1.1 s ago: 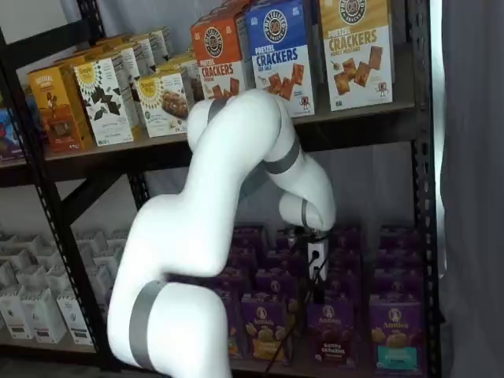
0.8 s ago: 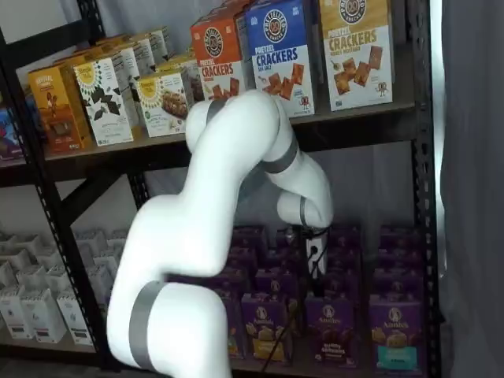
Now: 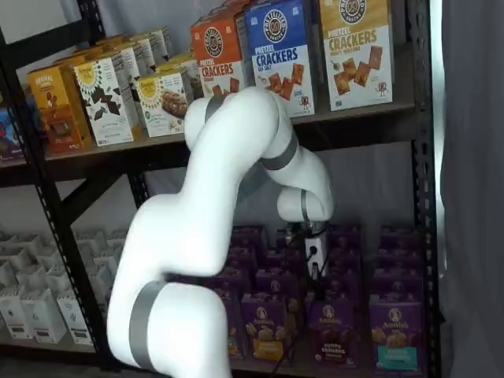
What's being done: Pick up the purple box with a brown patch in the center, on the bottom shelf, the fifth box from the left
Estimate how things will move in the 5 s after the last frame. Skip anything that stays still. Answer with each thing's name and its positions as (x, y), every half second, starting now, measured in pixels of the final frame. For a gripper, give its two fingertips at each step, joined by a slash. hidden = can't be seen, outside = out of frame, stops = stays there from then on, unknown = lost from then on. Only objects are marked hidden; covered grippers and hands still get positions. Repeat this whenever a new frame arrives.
gripper: (320, 296)/(323, 273) (319, 302)/(323, 278) (323, 308)/(326, 284) (327, 315)/(330, 291) (329, 316)/(332, 295) (331, 314)/(333, 298) (332, 313)/(333, 301) (333, 311)/(334, 300) (333, 311)/(334, 302) (332, 312)/(333, 304) (328, 309)/(329, 301)

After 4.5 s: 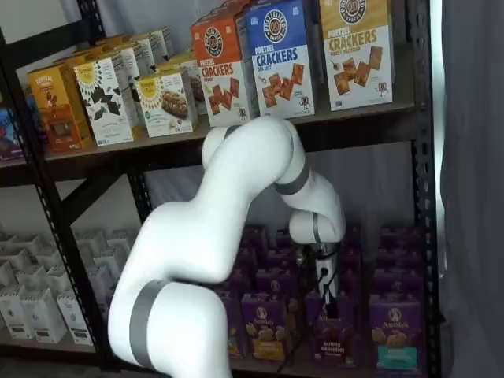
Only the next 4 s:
purple Annie's chocolate Bunny Grahams box: (331, 328) (323, 327) (316, 327) (309, 330) (301, 332) (291, 334) (279, 329) (268, 323) (258, 320)
gripper: (332, 312)/(333, 304) (328, 309)/(329, 301) (317, 309)/(319, 302) (311, 312)/(313, 304) (304, 317)/(306, 309) (294, 318)/(296, 310) (281, 312)/(283, 304) (271, 304)/(273, 296) (260, 301)/(263, 292)

